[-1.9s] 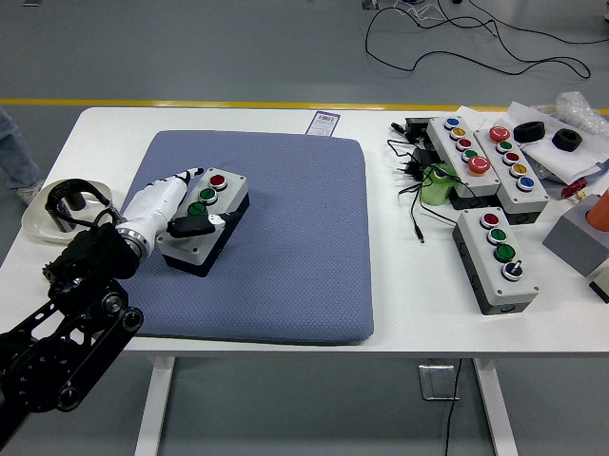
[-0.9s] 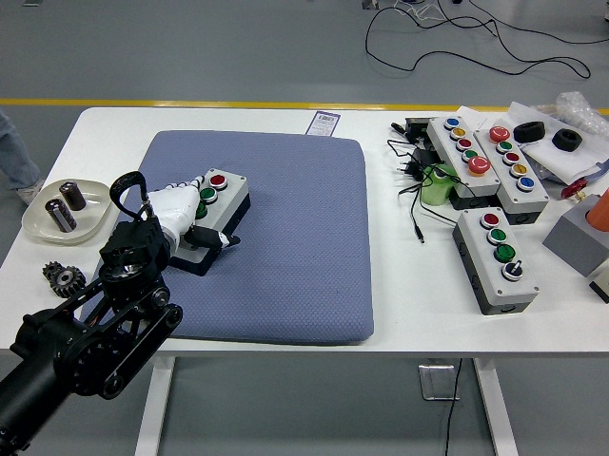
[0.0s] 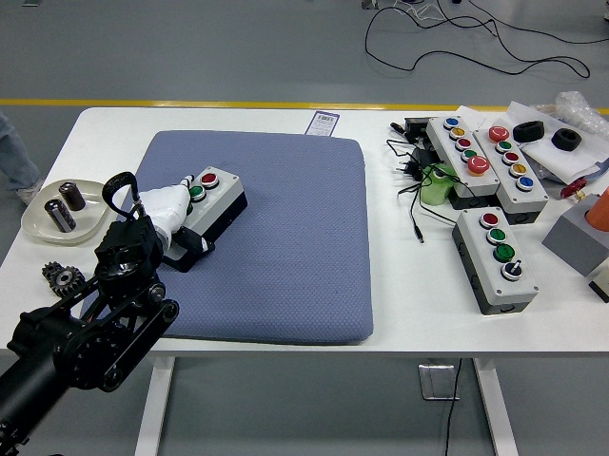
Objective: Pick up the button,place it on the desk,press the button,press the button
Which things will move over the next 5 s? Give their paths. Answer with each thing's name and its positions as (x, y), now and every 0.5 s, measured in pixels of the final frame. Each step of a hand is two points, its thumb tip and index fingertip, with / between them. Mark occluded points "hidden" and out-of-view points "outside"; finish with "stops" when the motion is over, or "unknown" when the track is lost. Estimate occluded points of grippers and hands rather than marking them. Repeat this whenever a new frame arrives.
grey push-button control box: (198, 219) (198, 202) (214, 207) (232, 231) (242, 245) (245, 250) (236, 252) stops
white and black robot hand: (212, 247)/(192, 178) (212, 229)/(194, 161) (217, 234)/(219, 167) (225, 261)/(247, 194) (232, 275)/(264, 209) (232, 279)/(269, 216) (224, 280)/(259, 216) (224, 276)/(259, 204) (232, 258)/(261, 177) (263, 236)/(268, 170) (278, 243)/(265, 217)

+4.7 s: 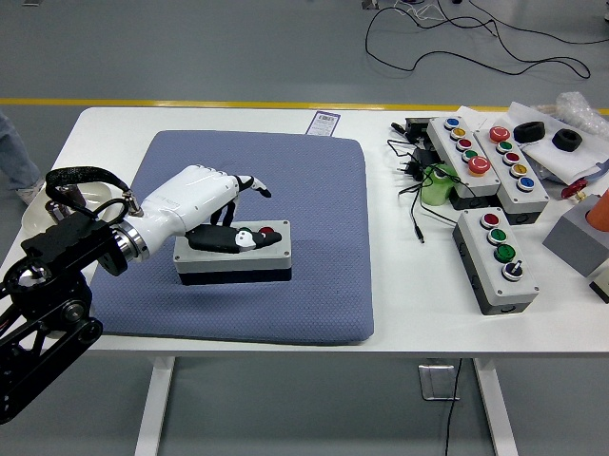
white and black robot hand: (280, 237)/(269, 196) (277, 248)/(263, 231) (281, 250)/(266, 232) (279, 253)/(265, 235) (263, 235)/(249, 220) (261, 242)/(245, 232) (256, 249)/(241, 234) (252, 242)/(239, 231) (218, 166)/(206, 146) (161, 122)/(158, 111) (124, 124)/(136, 125)

